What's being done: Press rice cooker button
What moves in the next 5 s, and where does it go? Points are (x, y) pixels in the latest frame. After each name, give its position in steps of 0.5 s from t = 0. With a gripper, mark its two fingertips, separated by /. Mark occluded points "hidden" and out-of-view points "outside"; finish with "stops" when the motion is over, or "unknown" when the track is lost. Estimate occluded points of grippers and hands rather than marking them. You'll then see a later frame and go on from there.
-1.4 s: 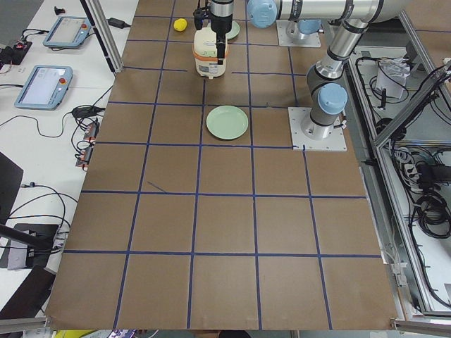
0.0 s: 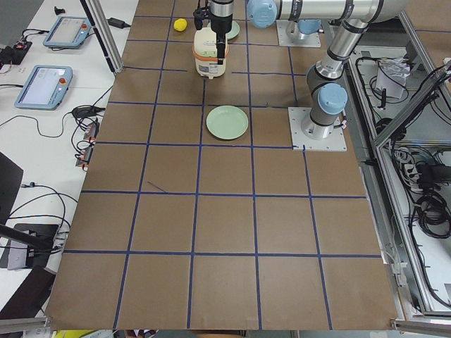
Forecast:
robot's right gripper: outside outside outside (209, 13)/(209, 13) (207, 21)/(207, 21) (208, 23)/(208, 23) (209, 24)/(209, 24) (208, 24)/(208, 24) stops

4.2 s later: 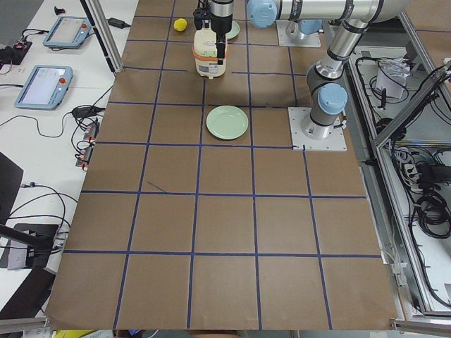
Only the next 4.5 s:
robot's right gripper: (207, 26)/(207, 26) (208, 28)/(208, 28) (208, 28)/(208, 28) (207, 22)/(207, 22) (208, 4)/outside outside outside outside stops

